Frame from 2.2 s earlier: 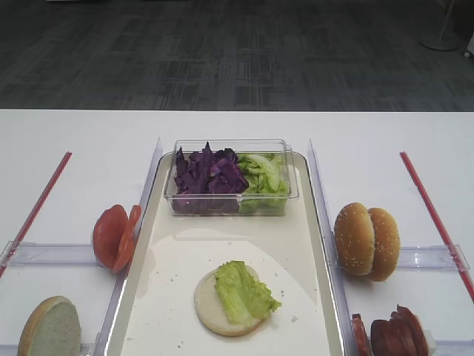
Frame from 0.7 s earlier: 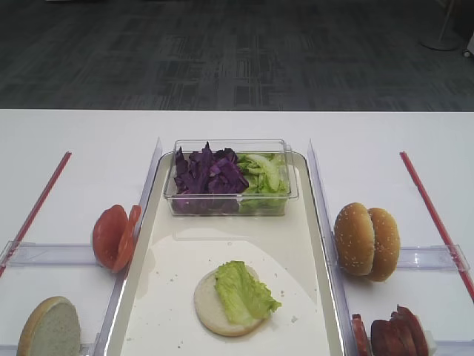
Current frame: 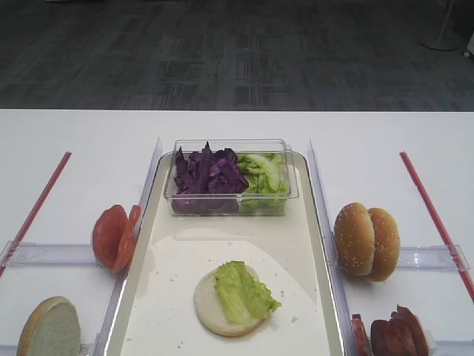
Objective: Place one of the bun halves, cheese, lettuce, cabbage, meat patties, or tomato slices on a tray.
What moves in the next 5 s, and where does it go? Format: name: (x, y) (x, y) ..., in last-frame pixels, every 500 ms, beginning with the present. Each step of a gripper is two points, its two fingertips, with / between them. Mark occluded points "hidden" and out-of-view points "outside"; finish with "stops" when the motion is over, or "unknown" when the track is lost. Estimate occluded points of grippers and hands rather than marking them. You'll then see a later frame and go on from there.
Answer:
robot's left gripper: outside outside outside outside outside/(18, 172) outside/(40, 175) (85, 181)/(124, 184) (122, 219)/(160, 223) (124, 216)/(156, 221) (121, 230)/(151, 236) (124, 236)/(147, 241)

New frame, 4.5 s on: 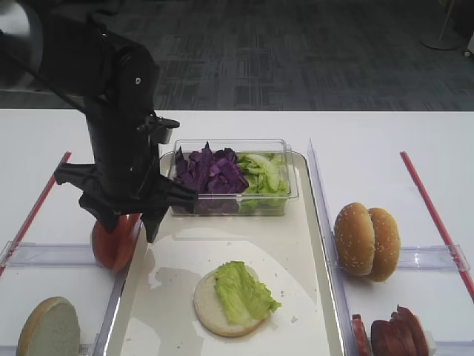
red tomato slice: (127, 239) (126, 239) (122, 239) (119, 240) (116, 229) (106, 222) (92, 229) (126, 248) (179, 255) (202, 262) (225, 268)
robot's left gripper: (121, 230)/(150, 236) (125, 236)/(147, 241) (124, 237)/(130, 238) (123, 239)/(126, 240) (117, 230)/(120, 230) (113, 209)/(116, 209) (87, 223)/(91, 223) (127, 244)/(130, 244) (181, 248)/(184, 248) (202, 261)/(204, 260) (226, 261)/(228, 260)

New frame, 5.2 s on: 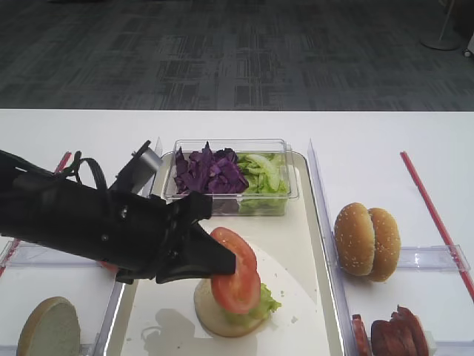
red tomato slice: (234, 271) (238, 284) (236, 283) (235, 292) (233, 296) (230, 299) (226, 300) (220, 294) (213, 289) (213, 288) (224, 284)
green lettuce leaf: (244, 292) (244, 292) (244, 292) (245, 294) (245, 296) (245, 297) (243, 297) (238, 295) stops
robot's left gripper: (232, 267)/(234, 266) (235, 280)/(236, 278) (232, 279)/(234, 277) (230, 290)/(232, 288) (228, 293)/(236, 286) (225, 298)/(249, 277) (223, 295)/(248, 275) (217, 282)/(243, 264) (211, 284)/(239, 268) (210, 282)/(236, 268) (220, 270)/(240, 258)

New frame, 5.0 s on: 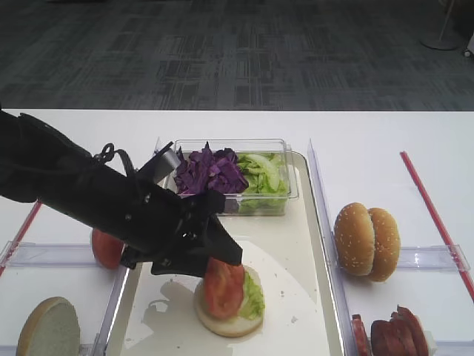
red tomato slice: (224, 283) (225, 287) (220, 290) stops
robot's left gripper: (219, 270)/(239, 259) (212, 283)/(232, 274) (195, 276)/(216, 271) (191, 265)/(212, 261) (168, 234)/(191, 233) (128, 205)/(153, 207) (108, 197)/(132, 202) (49, 181)/(76, 183) (2, 174)/(30, 173) outside/(13, 186) outside

